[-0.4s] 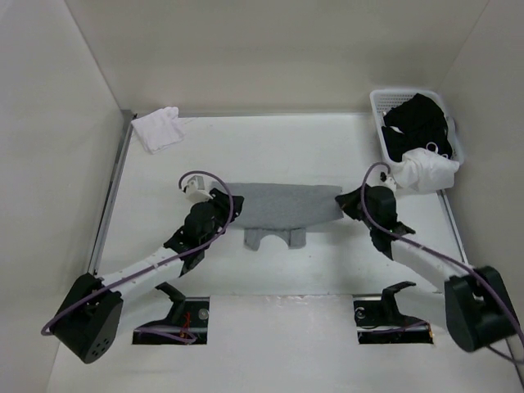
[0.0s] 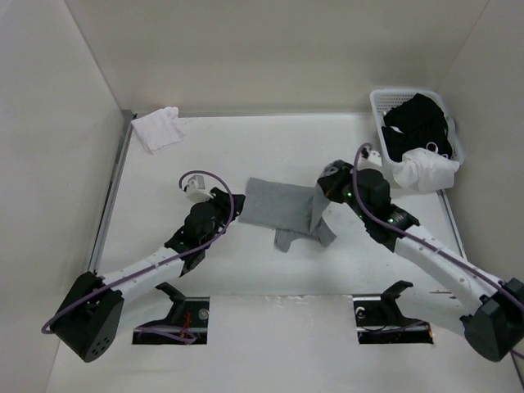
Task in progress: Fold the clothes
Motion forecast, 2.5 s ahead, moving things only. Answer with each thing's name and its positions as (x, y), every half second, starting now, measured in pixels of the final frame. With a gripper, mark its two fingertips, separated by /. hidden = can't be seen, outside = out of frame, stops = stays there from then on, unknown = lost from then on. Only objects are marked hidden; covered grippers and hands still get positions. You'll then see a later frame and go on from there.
grey tank top: (290, 208) (283, 213) stops
robot's left gripper: (237, 198)/(242, 195) (216, 193)/(222, 188) (250, 191)/(258, 187) (262, 212)/(268, 209) (254, 212)/(263, 208) (220, 202)/(235, 196)
robot's right gripper: (319, 179)/(319, 179) (247, 193)/(252, 193) (287, 186)/(287, 186) (299, 190)/(299, 190) (302, 187)/(303, 188) (315, 168)/(325, 173)

